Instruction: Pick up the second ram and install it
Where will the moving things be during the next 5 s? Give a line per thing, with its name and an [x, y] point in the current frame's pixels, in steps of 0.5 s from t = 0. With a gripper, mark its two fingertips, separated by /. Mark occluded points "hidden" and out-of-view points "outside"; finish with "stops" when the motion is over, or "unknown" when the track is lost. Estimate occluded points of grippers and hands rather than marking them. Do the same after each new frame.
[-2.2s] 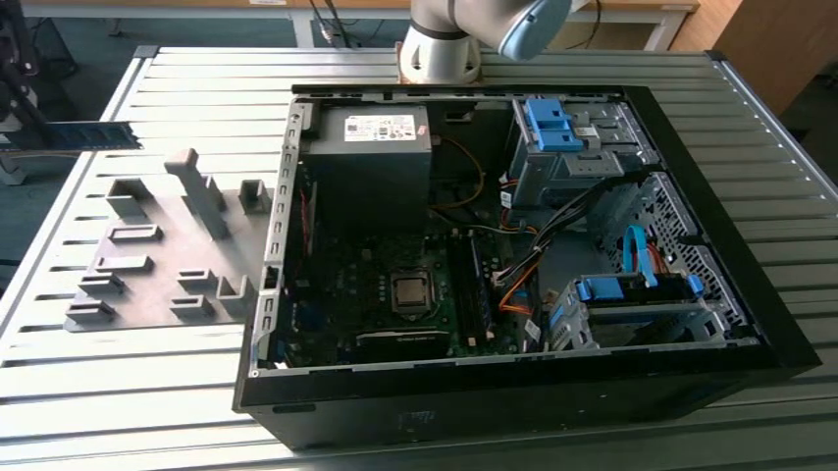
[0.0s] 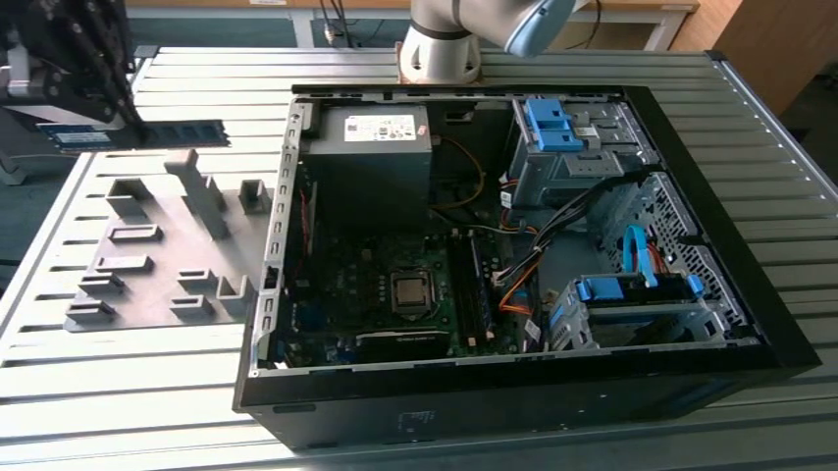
blue RAM stick: [134, 135] [152, 135] [175, 134] [197, 133] [217, 133] [236, 133] [259, 132] [283, 132] [305, 132] [323, 132] [342, 131]
gripper: [147, 161]/[145, 165] [167, 161]/[166, 165] [186, 161]/[184, 164] [205, 161]/[203, 164] [223, 160]/[222, 164] [241, 160]/[240, 164] [260, 160]/[259, 163] [285, 159]/[285, 163] [301, 159]/[300, 162] [316, 159]/[315, 162] [333, 158]/[333, 162]

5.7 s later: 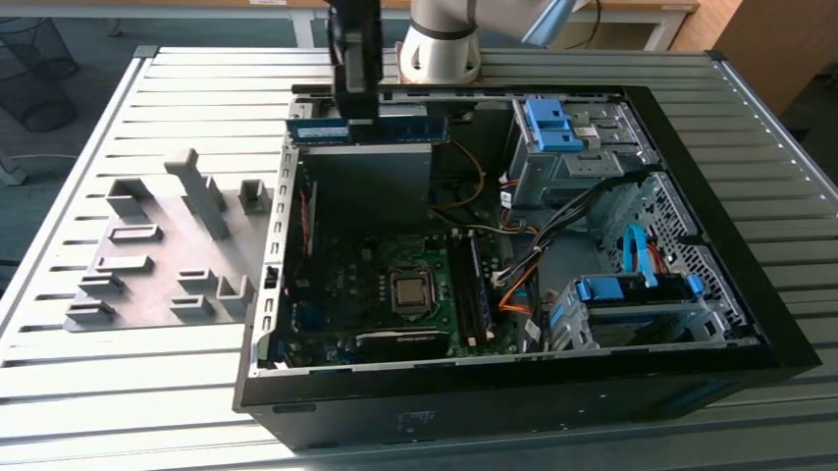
blue RAM stick: [368, 131] [393, 131] [420, 131] [448, 131] [457, 131] [464, 131] stops
gripper: [361, 158]/[361, 161] [383, 158]/[383, 161] [408, 157]/[409, 161] [434, 157]/[434, 161] [449, 157]/[449, 161] stops

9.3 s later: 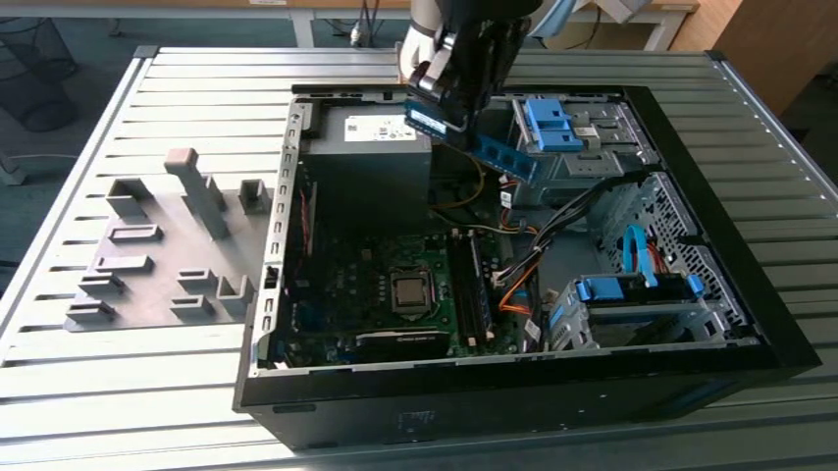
blue RAM stick: [469, 141] [469, 143] [469, 145] [469, 147] [469, 148] [468, 150] [467, 152] [467, 153] stops

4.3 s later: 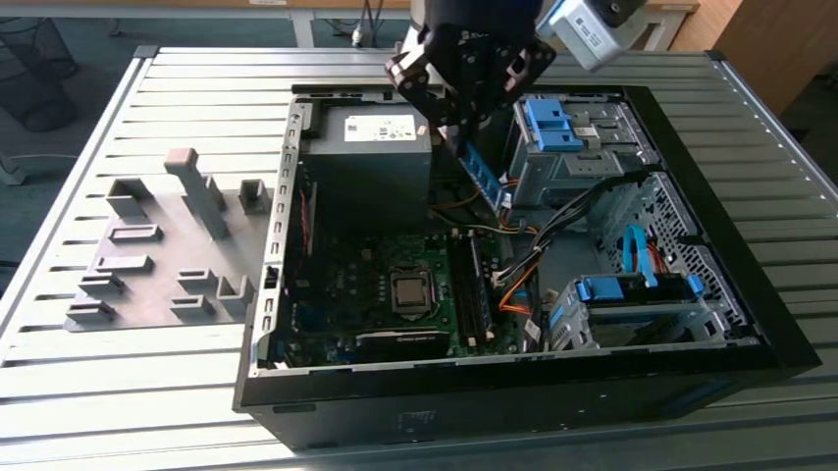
blue RAM stick: [467, 156] [467, 158] [467, 160] [466, 163] [467, 166] [468, 171] [472, 179] [474, 186] stops
gripper: [458, 171]/[454, 172] [458, 171]/[454, 172] [458, 172]/[453, 173] [458, 174]/[453, 174] [459, 176]/[455, 176] [460, 182]/[456, 182] [464, 188]/[460, 189] stops

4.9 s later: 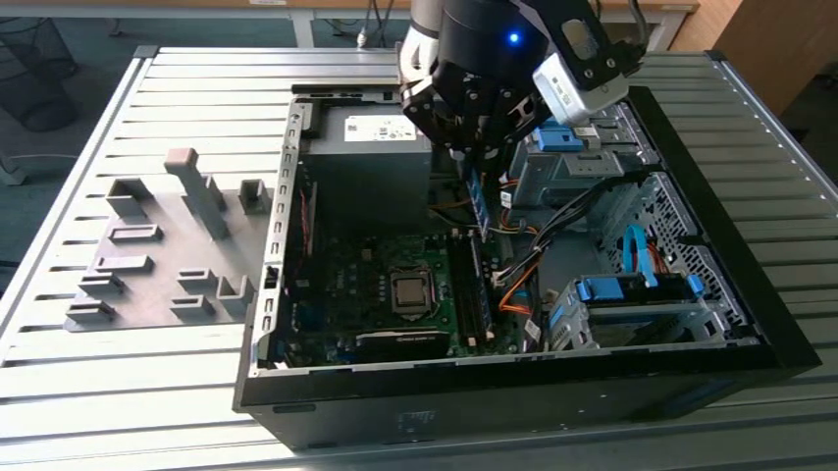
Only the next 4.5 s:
blue RAM stick: [474, 186] [473, 192] [472, 199] [471, 203] [470, 210] [469, 217] [470, 224] [471, 232] [473, 237] [472, 242]
gripper: [466, 193]/[462, 194] [465, 198]/[461, 198] [464, 203]/[460, 203] [463, 205]/[459, 205] [462, 210]/[458, 210] [462, 216]/[458, 216] [462, 223]/[458, 223] [463, 229]/[459, 229] [465, 233]/[461, 233] [464, 237]/[460, 237]

